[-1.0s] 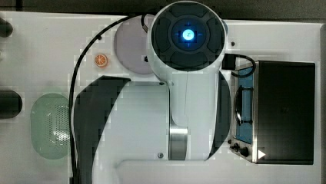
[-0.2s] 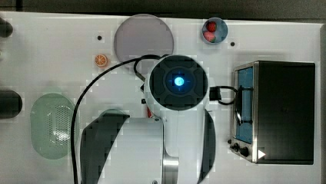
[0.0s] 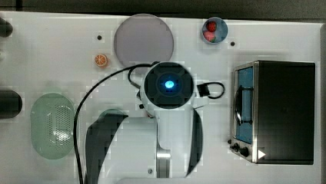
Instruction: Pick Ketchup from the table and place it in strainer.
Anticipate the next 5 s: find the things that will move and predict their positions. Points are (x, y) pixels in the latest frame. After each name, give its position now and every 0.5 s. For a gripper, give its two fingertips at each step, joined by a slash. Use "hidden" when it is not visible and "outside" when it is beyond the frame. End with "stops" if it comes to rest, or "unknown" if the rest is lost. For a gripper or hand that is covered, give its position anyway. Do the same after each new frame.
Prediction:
red ketchup bottle: (154, 109) hidden hidden (154, 109) (153, 108) (153, 108) (152, 103) (120, 108) (80, 116) (60, 119) (63, 124)
gripper: (177, 116)/(151, 101) (172, 110)/(146, 109) (170, 110)/(146, 112) (167, 117)/(146, 119) (165, 113)/(149, 114) (167, 114)/(152, 116) (167, 109)/(147, 112) (130, 113)/(110, 116) (84, 123)/(65, 125) (65, 129)/(46, 128) (70, 133)/(45, 131)

